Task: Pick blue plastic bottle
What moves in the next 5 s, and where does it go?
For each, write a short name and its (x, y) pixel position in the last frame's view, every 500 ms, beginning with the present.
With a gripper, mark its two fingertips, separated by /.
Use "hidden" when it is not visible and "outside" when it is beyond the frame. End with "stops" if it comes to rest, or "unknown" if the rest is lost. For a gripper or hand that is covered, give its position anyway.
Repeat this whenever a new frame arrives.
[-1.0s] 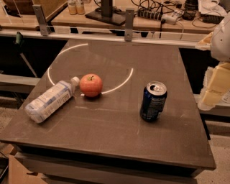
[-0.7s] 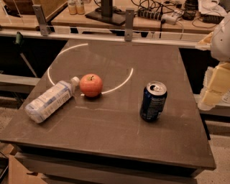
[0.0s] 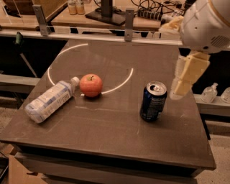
clear plastic bottle with blue label: (51, 100) (51, 100) (51, 100) (51, 100) (51, 100) (51, 100) (51, 100) (51, 100) (51, 100) (55, 102) (54, 95)
robot gripper: (160, 31)/(175, 97) (113, 25)/(140, 96) (80, 31)/(120, 104) (59, 39)/(108, 109) (43, 47)/(95, 106) (31, 67)/(82, 112) (20, 82)/(70, 117) (18, 91)/(66, 120) (27, 101)/(65, 123) (36, 104)/(60, 120) (37, 98)/(57, 112)

